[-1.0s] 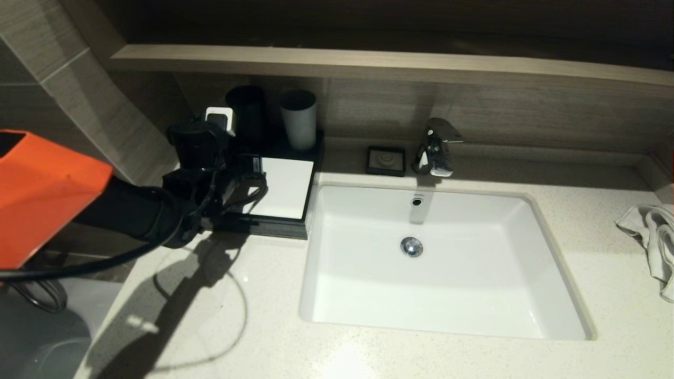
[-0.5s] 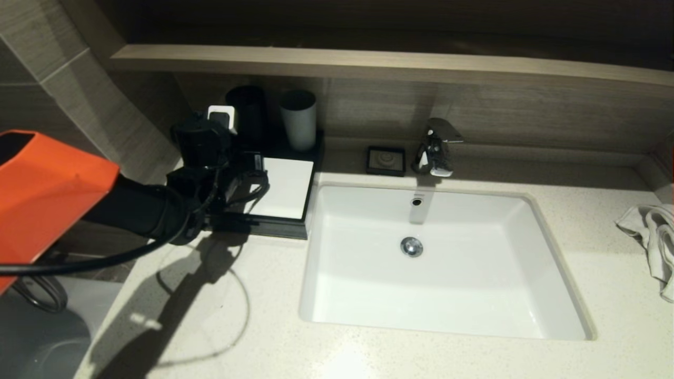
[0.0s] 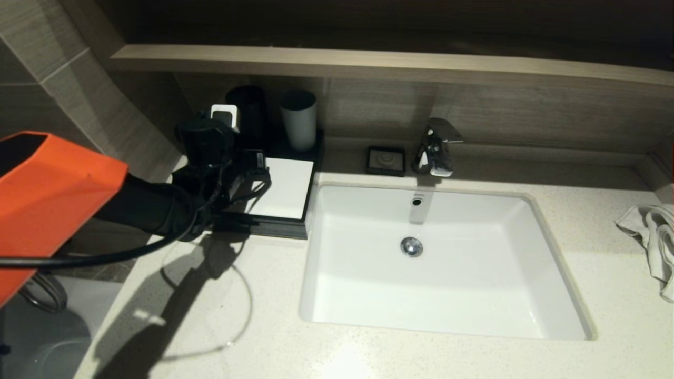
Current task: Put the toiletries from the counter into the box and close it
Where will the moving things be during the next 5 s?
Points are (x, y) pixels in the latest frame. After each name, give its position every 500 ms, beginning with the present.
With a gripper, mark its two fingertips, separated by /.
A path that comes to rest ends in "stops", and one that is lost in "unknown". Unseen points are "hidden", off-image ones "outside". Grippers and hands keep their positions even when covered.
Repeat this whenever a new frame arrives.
robot's left gripper: (246, 143)/(247, 143) (245, 139)/(246, 139) (245, 141)/(246, 141) (239, 141)/(240, 141) (221, 149)/(222, 149) (192, 175)/(194, 175) (137, 204)/(139, 204) (70, 255)/(72, 255) (10, 308)/(13, 308) outside outside

